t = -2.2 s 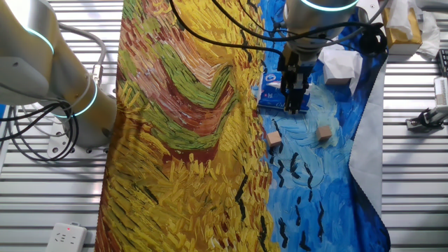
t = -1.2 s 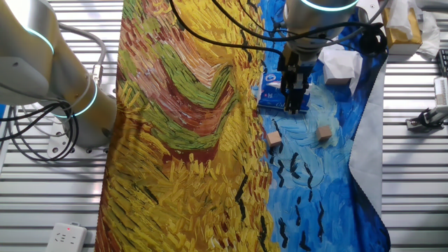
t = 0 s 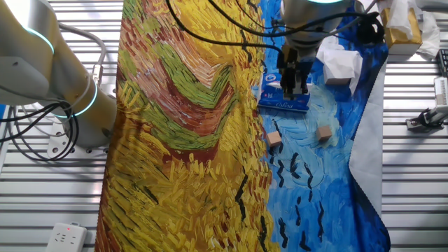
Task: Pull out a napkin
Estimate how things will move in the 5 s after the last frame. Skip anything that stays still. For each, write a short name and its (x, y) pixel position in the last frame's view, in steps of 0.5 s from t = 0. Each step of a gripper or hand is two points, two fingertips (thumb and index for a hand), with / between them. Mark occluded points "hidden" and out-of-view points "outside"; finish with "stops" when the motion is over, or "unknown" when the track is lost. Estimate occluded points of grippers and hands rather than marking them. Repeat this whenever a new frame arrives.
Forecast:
black robot hand: (288, 92)/(286, 99) (287, 90)/(283, 97) (288, 91)/(282, 97) (288, 92)/(283, 98) (288, 93)/(283, 99) (293, 88)/(288, 93) (302, 84)/(298, 88) (311, 82)/(307, 86) (319, 80)/(314, 84) (325, 78)/(321, 81) (327, 77)/(323, 80)
gripper: (285, 92)/(285, 94) (286, 94)/(286, 94) (285, 94)/(285, 94) (285, 94)/(285, 94) (286, 92)/(286, 92) (295, 87)/(295, 87) (305, 85)/(305, 85) (311, 84)/(311, 84) (318, 82)/(318, 82) stops

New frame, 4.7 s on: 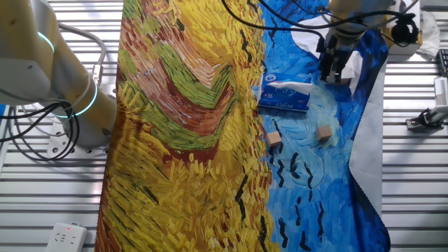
black robot hand: (327, 77)/(323, 80) (327, 77)/(323, 80) (327, 77)/(323, 80) (326, 78)/(322, 82) (328, 78)/(325, 82) (327, 78)/(325, 82) (328, 78)/(326, 83) (328, 78)/(326, 83) (325, 82)/(325, 87) (320, 84)/(322, 89) (317, 82)/(319, 87)

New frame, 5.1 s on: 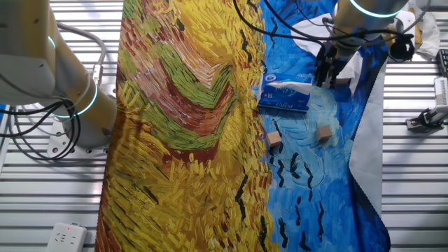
black robot hand: (316, 82)/(318, 86) (312, 83)/(314, 87) (310, 85)/(311, 89) (309, 86)/(310, 91) (309, 87)/(311, 92) (309, 88)/(311, 92) (309, 88)/(310, 92) (308, 88)/(310, 91) (308, 87)/(310, 91) (311, 83)/(313, 87) (313, 79)/(317, 82)
gripper: (315, 86)/(315, 86) (310, 88)/(310, 88) (309, 89)/(309, 89) (309, 89)/(309, 89) (309, 89)/(309, 89) (309, 85)/(308, 93) (309, 84)/(308, 97) (308, 86)/(307, 95) (308, 91)/(308, 91) (311, 86)/(311, 86) (313, 81)/(313, 81)

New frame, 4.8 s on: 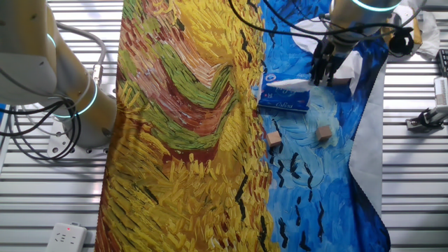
black robot hand: (313, 80)/(316, 84) (314, 76)/(318, 79) (316, 73)/(320, 76) (315, 69)/(319, 71) (315, 67)/(318, 68) (316, 64)/(319, 65) (316, 61)/(320, 62) stops
gripper: (312, 84)/(312, 84) (314, 79)/(314, 79) (315, 77)/(315, 77) (315, 73)/(315, 73) (315, 68)/(315, 68) (316, 62)/(316, 62) stops

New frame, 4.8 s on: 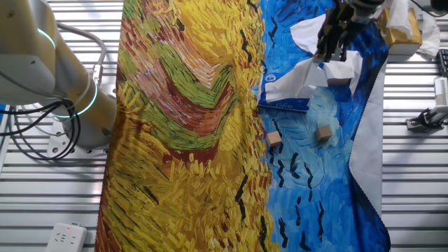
white paper napkin: (297, 80) (297, 80) (298, 79) (298, 79) (307, 72) (312, 63) (318, 53) (325, 43) (331, 38) stops
black robot hand: (316, 59)/(320, 60) (317, 59)/(320, 60) (317, 59)/(320, 60) (317, 59)/(321, 59) (321, 51)/(324, 51) (327, 41)/(331, 40) (334, 29)/(337, 28) (340, 19)/(344, 17) (346, 13)/(349, 10) (345, 16)/(349, 12) (344, 17)/(347, 13)
gripper: (315, 62)/(315, 62) (316, 62)/(316, 62) (315, 62)/(315, 62) (316, 61)/(316, 61) (321, 52)/(321, 52) (324, 44)/(324, 44) (335, 32)/(335, 32) (341, 19)/(341, 19) stops

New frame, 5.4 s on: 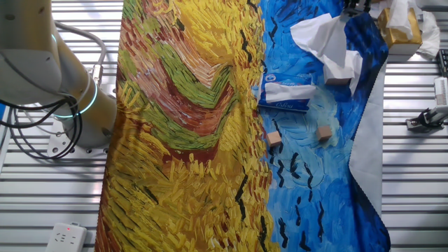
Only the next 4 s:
white paper napkin: (330, 40) (324, 51) (314, 69) stops
black robot hand: (344, 17)/(348, 13) (343, 19)/(348, 13) (343, 24)/(350, 16) (344, 29)/(354, 22) (344, 29)/(354, 22) (343, 24)/(351, 18) (342, 21)/(347, 15) (338, 26)/(342, 21) (338, 25)/(343, 20)
gripper: (341, 21)/(341, 21) (341, 21)/(341, 22) (342, 17)/(341, 26) (343, 9)/(341, 31) (343, 9)/(341, 31) (342, 15)/(340, 29) (341, 22)/(341, 22) (333, 30)/(333, 30) (336, 29)/(336, 29)

